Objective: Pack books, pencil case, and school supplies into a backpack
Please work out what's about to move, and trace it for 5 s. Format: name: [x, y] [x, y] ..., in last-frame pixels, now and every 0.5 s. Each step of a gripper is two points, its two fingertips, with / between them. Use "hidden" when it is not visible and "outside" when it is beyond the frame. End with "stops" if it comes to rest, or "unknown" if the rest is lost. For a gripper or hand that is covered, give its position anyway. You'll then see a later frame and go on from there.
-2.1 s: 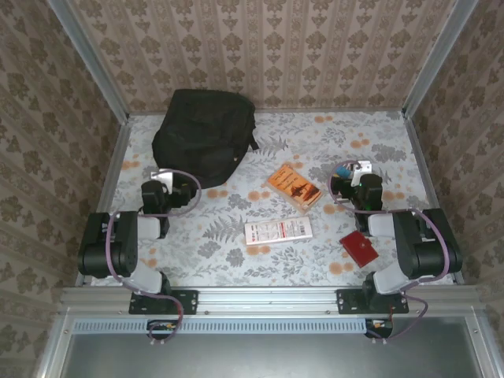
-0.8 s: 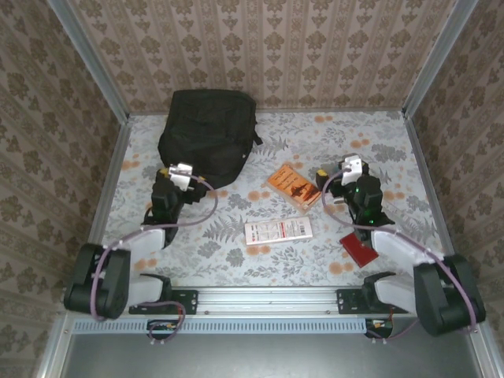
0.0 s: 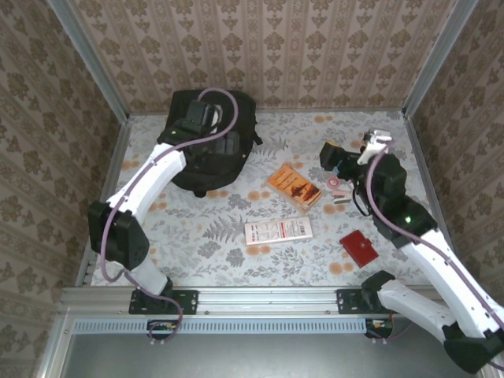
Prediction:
black backpack: [209, 139] [209, 139] [209, 139] [208, 139] [205, 139] [204, 143] [216, 159] stops
robot's left gripper: [205, 137]/[234, 138] [202, 141]/[227, 134] [231, 152]/[245, 146] [244, 146]/[254, 143] [245, 155]/[246, 155] [245, 155]/[245, 155] [252, 178]/[252, 178] [254, 179]/[254, 179] [253, 180]/[253, 180] [246, 179]/[254, 180] [230, 168]/[237, 166]
robot's right gripper: [328, 143]/[360, 147] [307, 167]/[335, 169] [305, 176]/[325, 179] [304, 185]/[322, 188] [303, 188]/[319, 191] [292, 188]/[307, 191] [268, 174]/[281, 184] [252, 163]/[262, 175] [240, 166]/[249, 177] [243, 171]/[244, 173] [243, 173]/[244, 174]

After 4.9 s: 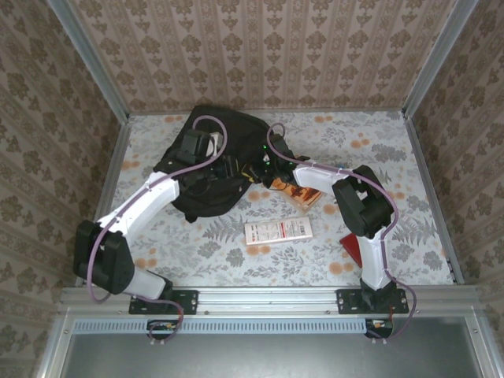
robot's left gripper: [229, 167]/[238, 165] [245, 180]/[248, 179] [249, 182]/[249, 182] [238, 186]/[238, 186] [242, 183]/[246, 182] [249, 181]/[254, 180] [256, 180]/[256, 180] [250, 184]/[250, 184] [244, 185]/[248, 184] [241, 183]/[244, 182] [243, 184]/[251, 182]
robot's right gripper: [243, 173]/[244, 174] [242, 172]/[243, 174] [245, 173]/[246, 175] [246, 173]/[247, 174] [246, 173]/[247, 174] [247, 173]/[248, 174] [249, 172]/[250, 174] [252, 173]/[253, 174] [253, 170]/[254, 172] [258, 163]/[262, 171] [258, 166]/[258, 167]

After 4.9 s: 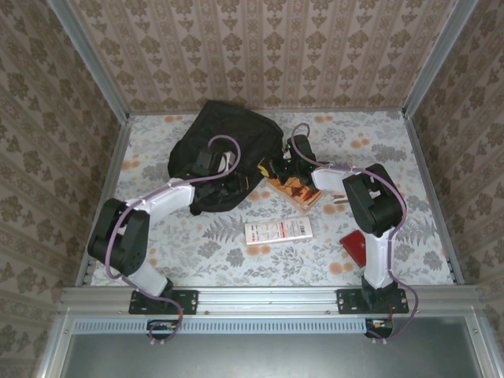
black backpack: [224, 154] [220, 154] [220, 154] [216, 158] [213, 162] [216, 160] [217, 159] [225, 153] [236, 146] stops
robot's left gripper: [243, 184]/[248, 183] [247, 172]/[256, 170] [253, 173]/[254, 173] [248, 175]/[248, 175] [245, 176]/[245, 175] [240, 175]/[242, 174] [246, 179]/[246, 179] [237, 181]/[237, 181] [216, 183]/[216, 183] [225, 183]/[226, 183] [239, 181]/[239, 181]
robot's right gripper: [259, 166]/[259, 167] [255, 164]/[255, 165] [255, 165]/[255, 166] [252, 167]/[252, 167] [249, 168]/[249, 169] [254, 167]/[254, 167] [254, 167]/[254, 168] [261, 165]/[261, 166] [271, 158]/[271, 158] [270, 154]/[280, 168] [248, 182]/[257, 194]

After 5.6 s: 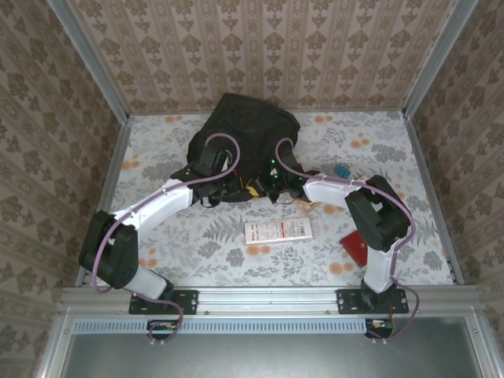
orange paperback book: [300, 188] [302, 188] [304, 188] [306, 188] [309, 188] [311, 187] stops
robot's left gripper: [240, 183]/[241, 183] [228, 183]/[228, 183] [218, 180]/[218, 180] [218, 185]/[218, 185] [225, 190]/[225, 190] [250, 182]/[250, 182] [263, 179]/[263, 179] [264, 181]/[264, 181] [250, 187]/[250, 187] [227, 187]/[227, 187] [208, 180]/[208, 180]
robot's right gripper: [248, 188]/[248, 188] [249, 188]/[250, 188] [258, 185]/[259, 186] [264, 181]/[264, 182] [271, 162]/[286, 169] [269, 178]/[281, 189] [272, 179]/[280, 190] [268, 180]/[273, 187] [270, 188]/[271, 188] stops

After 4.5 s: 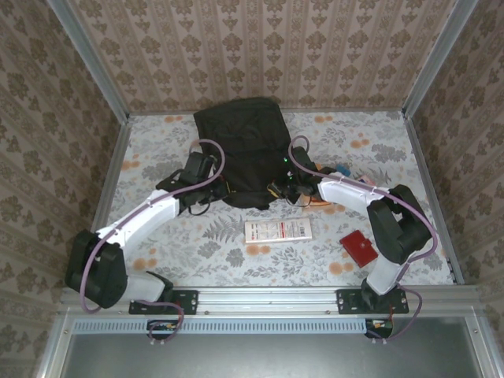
black backpack: [245, 150] [243, 150] [242, 149] [240, 151] [234, 160] [233, 161] [233, 161] [233, 161] [233, 161] [229, 161] [221, 157]
robot's left gripper: [227, 187]/[227, 187] [207, 179]/[207, 179] [201, 171]/[201, 171] [198, 172]/[198, 172] [199, 192]/[200, 192] [203, 177]/[218, 176] [267, 186]/[278, 189] [268, 182]/[277, 185] [288, 175]/[298, 178] [297, 196]/[310, 193] [281, 191]/[291, 188]
robot's right gripper: [271, 189]/[272, 189] [271, 186]/[271, 187] [270, 186]/[270, 186] [268, 187]/[275, 191] [267, 180]/[281, 186] [283, 178]/[295, 186] [304, 176]/[313, 185] [305, 182]/[314, 191] [314, 170]/[330, 180] [312, 172]/[327, 181] [299, 176]/[319, 185]

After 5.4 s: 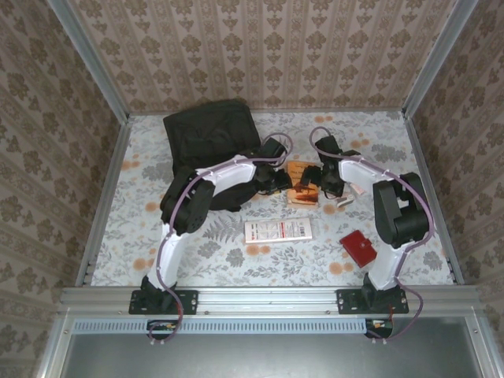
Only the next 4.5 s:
orange paperback book: [302, 184] [301, 184] [300, 183] [297, 181] [296, 180] [295, 179] [282, 175] [270, 170] [267, 164] [264, 157]
robot's left gripper: [283, 190]/[291, 187] [282, 189]/[289, 187] [287, 187]/[287, 187] [285, 187]/[285, 187] [281, 188]/[282, 187] [256, 158]/[270, 154] [262, 162]/[271, 156] [267, 158]/[272, 150] [262, 156]/[263, 153] [246, 144]/[248, 141]
robot's right gripper: [307, 183]/[330, 191] [302, 190]/[323, 200] [299, 189]/[317, 201] [286, 178]/[295, 189] [292, 184]/[295, 187] [288, 183]/[290, 185] [268, 185]/[269, 186] [266, 177]/[267, 178] [269, 170]/[275, 175] [275, 162]/[279, 171]

